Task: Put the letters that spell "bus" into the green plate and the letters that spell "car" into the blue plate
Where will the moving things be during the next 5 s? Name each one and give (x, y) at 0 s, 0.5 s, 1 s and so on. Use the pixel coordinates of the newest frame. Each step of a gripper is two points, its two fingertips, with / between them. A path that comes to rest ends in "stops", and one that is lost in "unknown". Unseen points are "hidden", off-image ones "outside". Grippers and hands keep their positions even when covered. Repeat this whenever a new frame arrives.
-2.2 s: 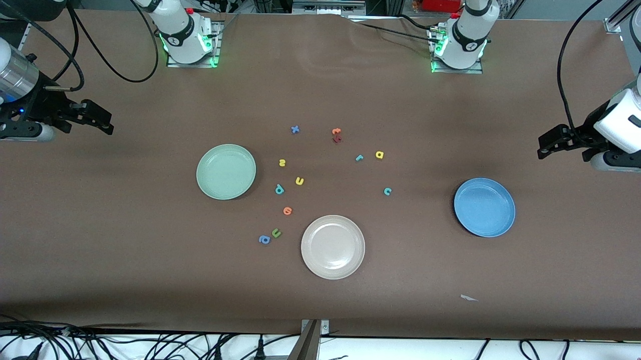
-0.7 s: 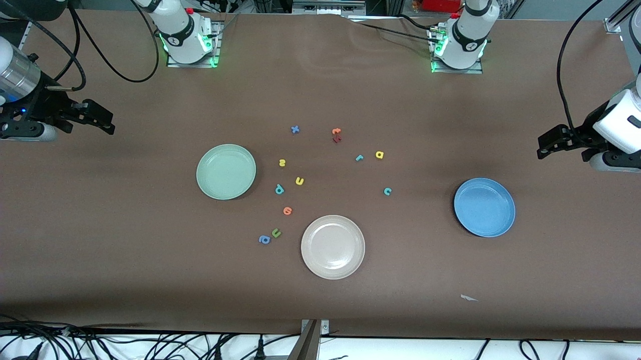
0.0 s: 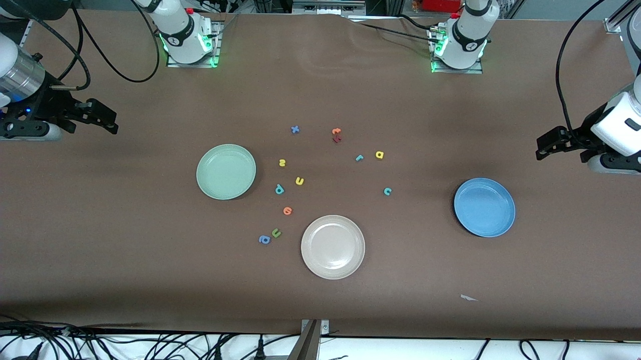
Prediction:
robot's left gripper: (538, 156)/(580, 158) (538, 156)/(579, 158) (538, 156)/(579, 158) (538, 156)/(579, 158) (537, 157)/(577, 159) (526, 161)/(565, 164) (511, 168)/(550, 171) (483, 174)/(520, 179) (433, 190)/(465, 193) (399, 196)/(428, 198) (384, 191)/(410, 195)
robot's right gripper: (76, 130)/(115, 131) (81, 130)/(119, 130) (81, 130)/(119, 130) (86, 133)/(124, 133) (101, 141)/(137, 141) (106, 151)/(139, 152) (148, 169)/(182, 169) (194, 181)/(225, 184) (239, 183)/(267, 191) (260, 189)/(285, 198) (266, 191)/(284, 197)

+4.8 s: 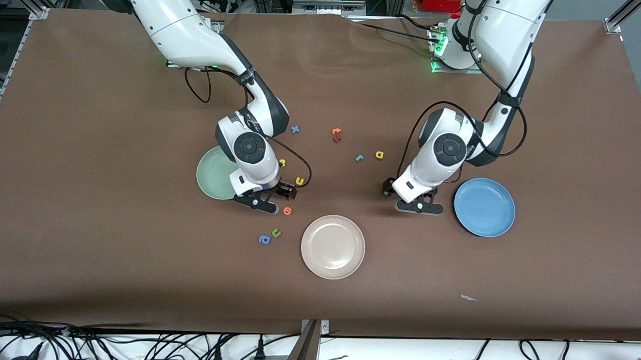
robot's left gripper: (389, 193)/(416, 196) (378, 191)/(403, 195) (375, 189)/(398, 192) (377, 190)/(392, 192) (380, 191)/(389, 192) (381, 191)/(387, 192) (398, 199)/(406, 200) (455, 210)/(463, 211) (478, 211)/(493, 213) (444, 205)/(472, 208) (408, 185)/(436, 191)
robot's right gripper: (263, 189)/(287, 197) (270, 188)/(286, 193) (272, 187)/(286, 192) (273, 188)/(285, 191) (276, 189)/(284, 191) (256, 186)/(264, 188) (228, 174)/(236, 176) (223, 171)/(236, 175) (213, 170)/(239, 178) (241, 158)/(265, 169) (266, 157)/(278, 163)

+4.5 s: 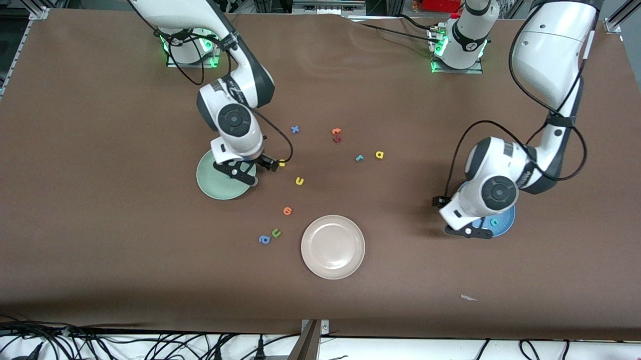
yellow letter s: (282, 163) (282, 163) (282, 163) (282, 163) (283, 165) (274, 169) hidden hidden hidden hidden (246, 167)
robot's left gripper: (440, 204)/(468, 207) (406, 184)/(434, 189) (383, 165)/(409, 171) (371, 155)/(396, 161) (372, 154)/(396, 159) (370, 152)/(389, 156) (371, 152)/(386, 155) (373, 153)/(383, 155) (374, 154)/(382, 155) (389, 165)/(397, 166) (445, 187)/(454, 189)
robot's right gripper: (243, 157)/(268, 168) (267, 157)/(279, 163) (278, 159)/(289, 164) (278, 160)/(290, 165) (281, 162)/(287, 164) (269, 167)/(274, 169) (229, 168)/(236, 170) (223, 166)/(241, 172) (231, 175)/(253, 182) (258, 191)/(279, 196) (286, 188)/(301, 194)

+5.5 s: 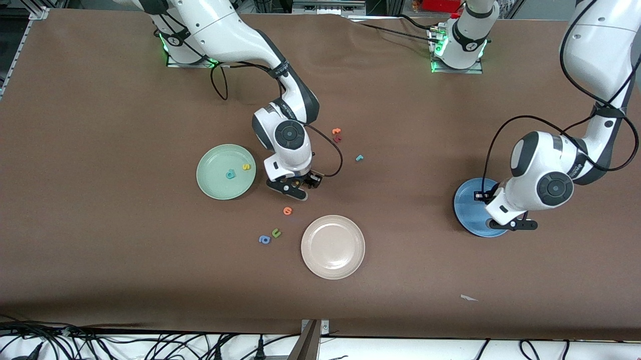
robot's left gripper: (480, 197)/(490, 197) (444, 197)/(471, 198) (400, 186)/(426, 184) (365, 165)/(391, 161) (353, 161)/(377, 156) (351, 158)/(372, 154) (354, 157)/(367, 154) (355, 157)/(364, 155) (354, 156)/(362, 155) (355, 157)/(362, 155) (363, 171)/(371, 169)
robot's right gripper: (294, 180)/(309, 186) (294, 180)/(307, 185) (293, 185)/(299, 187) (247, 178)/(254, 180) (213, 170)/(220, 171) (203, 167)/(226, 173) (193, 172)/(223, 179) (151, 174)/(188, 178) (94, 169)/(132, 172) (79, 137)/(116, 137) (65, 139)/(103, 140)

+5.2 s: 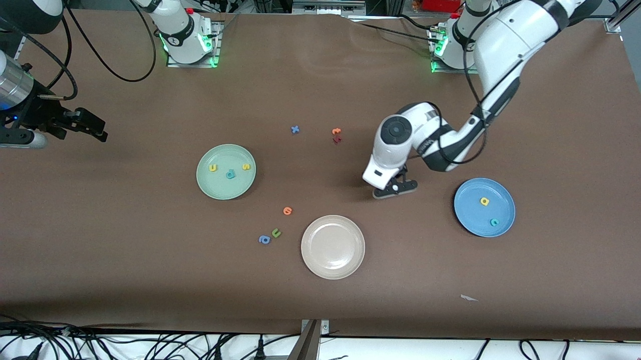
robot's left gripper: (377, 182)/(386, 180) (424, 199)/(434, 199) (467, 209)/(477, 211) (477, 209)/(496, 214) (482, 214)/(512, 220) (493, 216)/(526, 220) (502, 205)/(535, 207) (515, 174)/(551, 176) (524, 145)/(563, 147) (531, 139)/(571, 141) (539, 133)/(580, 136)

